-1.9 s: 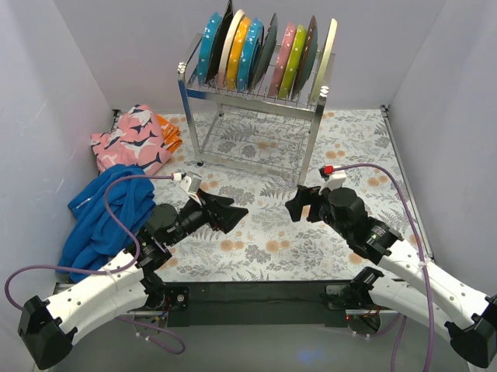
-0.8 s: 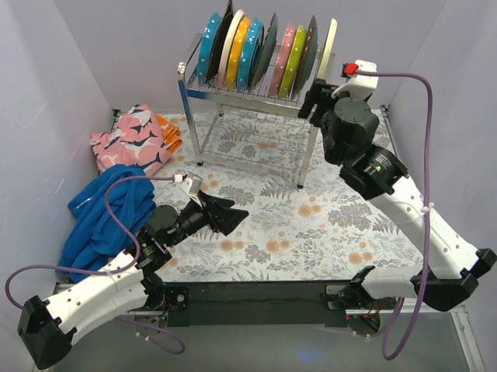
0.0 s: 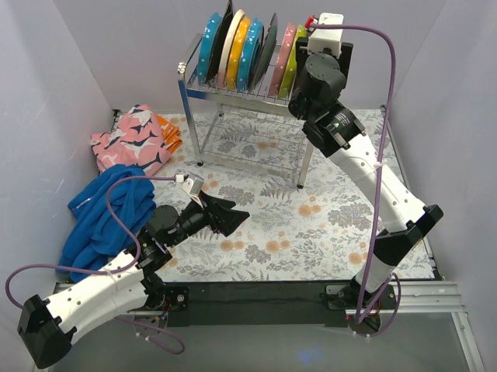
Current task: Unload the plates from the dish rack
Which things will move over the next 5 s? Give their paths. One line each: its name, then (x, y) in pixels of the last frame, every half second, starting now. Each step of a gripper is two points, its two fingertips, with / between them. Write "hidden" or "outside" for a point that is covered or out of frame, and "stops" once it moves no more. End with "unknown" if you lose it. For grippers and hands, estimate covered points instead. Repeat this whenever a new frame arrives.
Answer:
cream and green plate with twig motif: hidden hidden (323, 60) (323, 60) (322, 60) (323, 59) (325, 51) (326, 44) (337, 36) (356, 30) (372, 34)
robot's right gripper: (318, 54)/(343, 57) (318, 56)/(339, 59) (319, 60)/(337, 64) (320, 62)/(333, 65) (323, 63)/(326, 64) (323, 63)/(326, 64) (324, 58)/(327, 58) (326, 46)/(329, 47) (338, 39)/(341, 40) (360, 31)/(363, 33) (371, 40)/(374, 41)

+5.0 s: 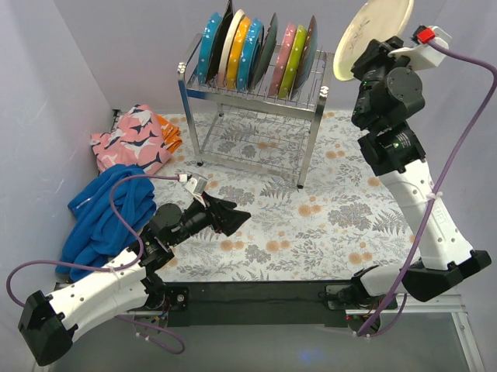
cream and green plate with twig motif: (374, 35) (402, 59) (401, 111) (387, 150) (368, 171) (365, 150) (364, 133) (359, 130) (356, 137) (356, 142) (353, 140)
robot's right gripper: (375, 39)/(378, 41) (408, 58)/(410, 60) (399, 119)/(401, 121) (397, 164)/(398, 166) (374, 175)/(374, 177) (370, 154)/(370, 155) (370, 135)/(370, 137) (363, 133)/(363, 135) (361, 136)/(360, 148) (365, 151)/(365, 165) (365, 150)/(366, 161)

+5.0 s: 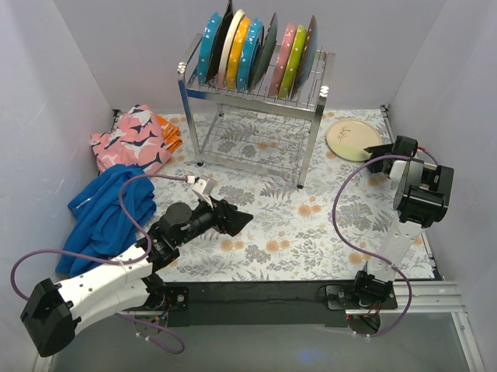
dark teal plate with white blossoms: (305, 58) (305, 58) (305, 58) (305, 58) (305, 58) (305, 58) (305, 58) (305, 58) (306, 57) (304, 54) (305, 47)
robot's right gripper: (365, 150)/(366, 161) (365, 145)/(370, 156) (337, 106)/(351, 113) (299, 71)/(321, 74) (291, 57)/(313, 61) (294, 58)/(307, 60) (301, 58)/(317, 60) (305, 63)/(317, 65) (313, 63)/(313, 63) (310, 57)/(310, 57) (312, 50)/(312, 50)

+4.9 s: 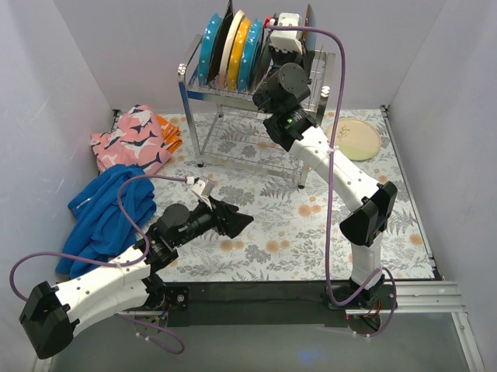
dark teal plate with white blossoms: (304, 48) (312, 42) (319, 38) (321, 37) (326, 36) (331, 36) (348, 38) (324, 69) (286, 134) (260, 204) (290, 223)
robot's left gripper: (238, 207)/(253, 217) (239, 208)/(253, 217) (239, 208)/(254, 217) (239, 209)/(254, 217) (240, 209)/(255, 218) (240, 210)/(255, 218) (240, 209)/(255, 217) (241, 202)/(255, 209) (215, 192)/(227, 200) (205, 191)/(220, 197) (221, 202)/(237, 204)
robot's right gripper: (311, 50)/(312, 50) (320, 42)/(320, 42) (328, 36)/(328, 36) (329, 35)/(329, 35) (349, 28)/(349, 28) (356, 24)/(356, 24) (384, 30)/(385, 30) (359, 62)/(360, 62) (302, 121)/(302, 121) (280, 188)/(280, 188) (311, 216)/(312, 216)

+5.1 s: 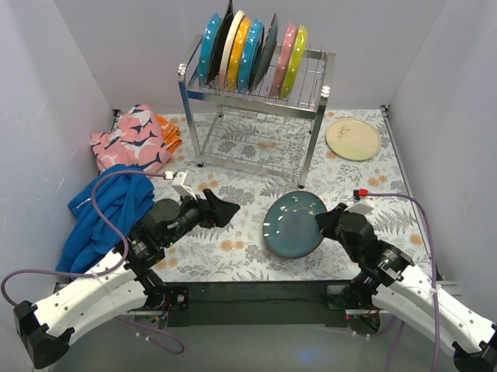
dark teal plate with white blossoms: (295, 225) (339, 212) (361, 205) (363, 202) stops
robot's left gripper: (222, 203)/(239, 204) (228, 203)/(244, 204) (232, 204)/(248, 205) (233, 208)/(250, 211) (229, 207)/(245, 211) stops
robot's right gripper: (318, 215)/(318, 215) (359, 213)/(360, 213) (379, 213)/(379, 213) (382, 211)/(384, 216) (391, 206)/(397, 218) (405, 190)/(416, 210) (373, 122)/(393, 133) (328, 84)/(349, 89) (287, 77)/(312, 81) (282, 71)/(305, 75) (284, 66)/(300, 70)

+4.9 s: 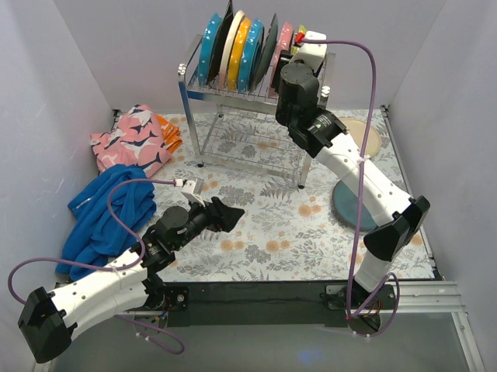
lime green polka-dot plate: (294, 62) (294, 62) (293, 61) (292, 61) (293, 57) (295, 54) (295, 52) (295, 50) (302, 49) (310, 53) (315, 57)
robot's right gripper: (285, 67)/(301, 70) (285, 71)/(299, 74) (287, 71)/(295, 73) (286, 69)/(294, 71) (287, 66)/(294, 68) (288, 61)/(296, 63) (289, 58)/(297, 60) (290, 56)/(298, 57) (302, 47)/(311, 49) (318, 57)/(326, 60) (328, 62)/(335, 66)

